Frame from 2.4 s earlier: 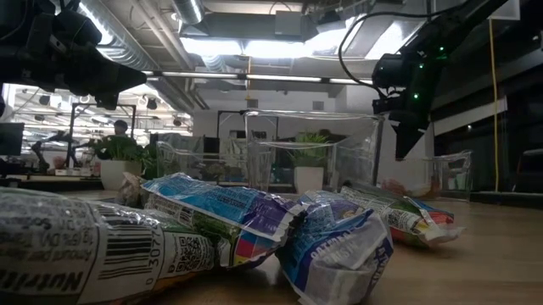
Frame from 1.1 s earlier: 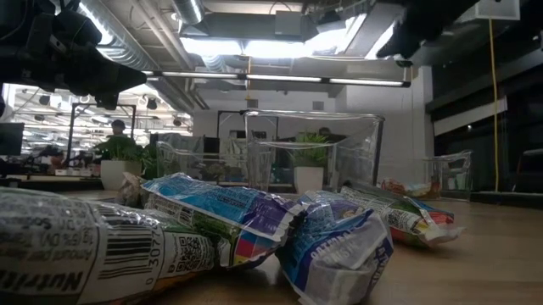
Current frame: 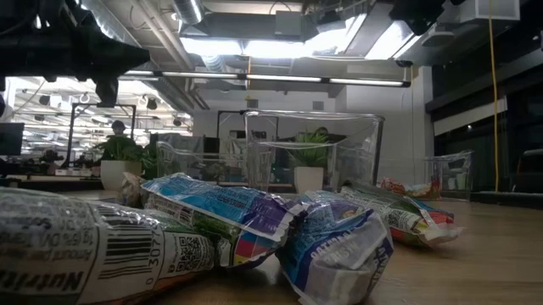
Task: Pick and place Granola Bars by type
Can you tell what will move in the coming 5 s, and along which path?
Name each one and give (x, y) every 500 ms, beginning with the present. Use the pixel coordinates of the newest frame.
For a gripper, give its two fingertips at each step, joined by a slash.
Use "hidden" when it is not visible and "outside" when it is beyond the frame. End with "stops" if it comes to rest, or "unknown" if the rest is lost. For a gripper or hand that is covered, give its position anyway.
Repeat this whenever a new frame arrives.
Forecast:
white and beige granola bar: (141, 191) (141, 191) (141, 191) (141, 191) (141, 191) (141, 191) (145, 187) (160, 156) (176, 111) (193, 65) (205, 59)
robot's left gripper: (150, 57)/(150, 56) (138, 42)/(137, 41) (156, 80)/(156, 76) (156, 127)/(161, 118) (156, 160)/(163, 155) (152, 190)/(160, 185) (152, 198)/(158, 195) (159, 170)/(159, 170) (175, 119)/(175, 119) (192, 77)/(192, 77) (202, 63)/(202, 63)
robot's right gripper: (396, 9)/(391, 16) (393, 10)/(389, 16) (376, 9)/(372, 13) (363, 28)/(361, 29) (359, 36)/(357, 37) (358, 42)/(356, 42) (358, 44)/(356, 44) (359, 44)/(356, 44) (358, 43)/(356, 44) (357, 42)/(355, 44) (355, 38)/(354, 41)

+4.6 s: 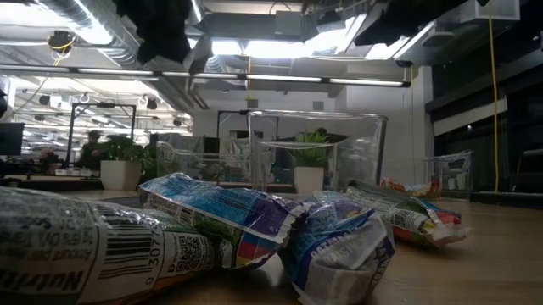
white and beige granola bar: (196, 56) (208, 59) (222, 89) (223, 117) (222, 144) (214, 162) (208, 169) (208, 182) stops
robot's left gripper: (197, 66)/(197, 66) (206, 66)/(206, 66) (220, 93)/(221, 93) (206, 127)/(206, 127) (214, 135)/(214, 135) (205, 148)/(206, 148) (206, 152)/(209, 152) (229, 96)/(235, 99) (214, 55)/(214, 54) (178, 48)/(169, 42) (149, 58)/(128, 51)
robot's right gripper: (357, 41)/(355, 43) (354, 37)/(353, 40) (349, 28)/(348, 32) stops

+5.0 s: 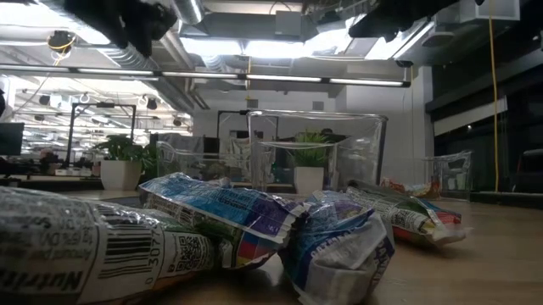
white and grey granola bar: hidden hidden hidden hidden (192, 164) (201, 89) (212, 82) (221, 81) (225, 112) (221, 152) (220, 165)
robot's left gripper: (149, 58)/(128, 51) (174, 121)/(154, 121) (179, 169)/(153, 171) (174, 184)/(156, 185) (157, 167)/(156, 167) (175, 89)/(175, 89) (185, 86)/(185, 86) (194, 72)/(194, 72) (208, 111)/(208, 111) (205, 143)/(205, 144) (205, 158)/(205, 158)
robot's right gripper: (350, 32)/(349, 34) (353, 38)/(352, 40) (356, 42)/(355, 45) (356, 42)/(355, 45) (356, 42)/(355, 45) (355, 40)/(354, 43) (353, 37)/(352, 40) (353, 37)/(352, 40) (354, 39)/(353, 41) (355, 41)/(354, 44) (356, 43)/(355, 45)

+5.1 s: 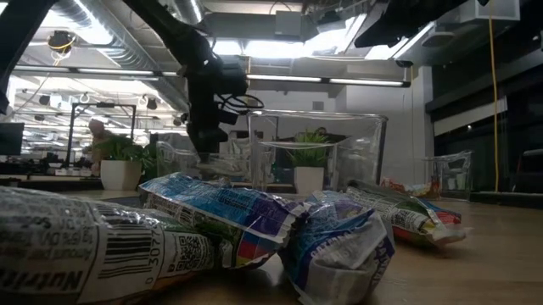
white and grey granola bar: (220, 166) (212, 176) stops
green and red granola bar: (405, 216) (405, 216) (405, 216) (405, 216) (405, 216) (405, 216) (405, 216) (405, 216) (405, 216) (405, 217) (418, 218)
robot's left gripper: (203, 159)/(203, 159) (191, 169)/(192, 170) (196, 141)/(198, 146) (206, 115)/(212, 116) (199, 66)/(204, 63) (180, 69)/(185, 65) (178, 73)/(183, 69) (179, 67)/(182, 62) (176, 61)/(179, 55) stops
robot's right gripper: (356, 43)/(355, 45) (356, 43)/(355, 45) (356, 43)/(355, 45) (356, 43)/(355, 45) (386, 39)/(380, 42) (426, 15)/(415, 19) (462, 25)/(411, 36) (430, 89)/(367, 90) (435, 158)/(363, 148) (452, 220)/(380, 204) (425, 211)/(411, 209)

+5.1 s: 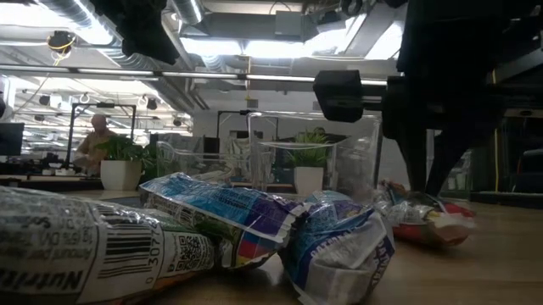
green and red granola bar: (422, 218) (401, 148) (465, 221) (477, 218) (476, 223) (480, 193) (491, 99) (440, 76) (409, 65) (408, 92) (419, 140)
robot's right gripper: (420, 210)/(418, 209) (400, 146)/(399, 146) (418, 86)/(417, 86) (466, 168)/(416, 164) (483, 231)/(412, 218) (463, 212)/(456, 211) (472, 106)/(467, 106) (429, 94)/(428, 95) (399, 64)/(399, 64) (394, 94)/(394, 94) (419, 143)/(419, 143)

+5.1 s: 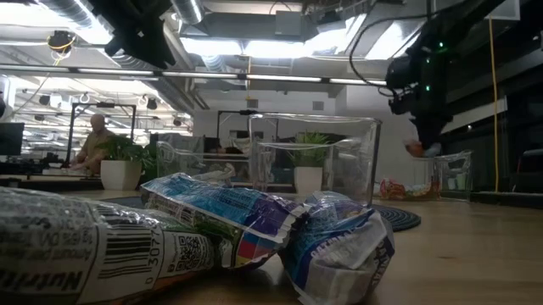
green and red granola bar: (422, 150) (421, 160) (421, 170) (419, 180) (416, 187) stops
robot's left gripper: (166, 67)/(173, 64) (169, 75)/(176, 73) (176, 86)/(183, 83) (179, 84)/(185, 81) (200, 63)/(201, 57) (190, 27)/(180, 17) (183, 36)/(166, 20) (252, 40)/(244, 20) (191, 77)/(145, 39) (193, 132)/(136, 119) (208, 196)/(166, 200)
robot's right gripper: (423, 150)/(424, 150) (422, 161)/(423, 161) (424, 172)/(425, 171) (419, 176)/(422, 175) (399, 149)/(404, 152) (382, 74)/(378, 78) (389, 53)/(382, 57) (401, 57)/(390, 58) (400, 56)/(390, 59) stops

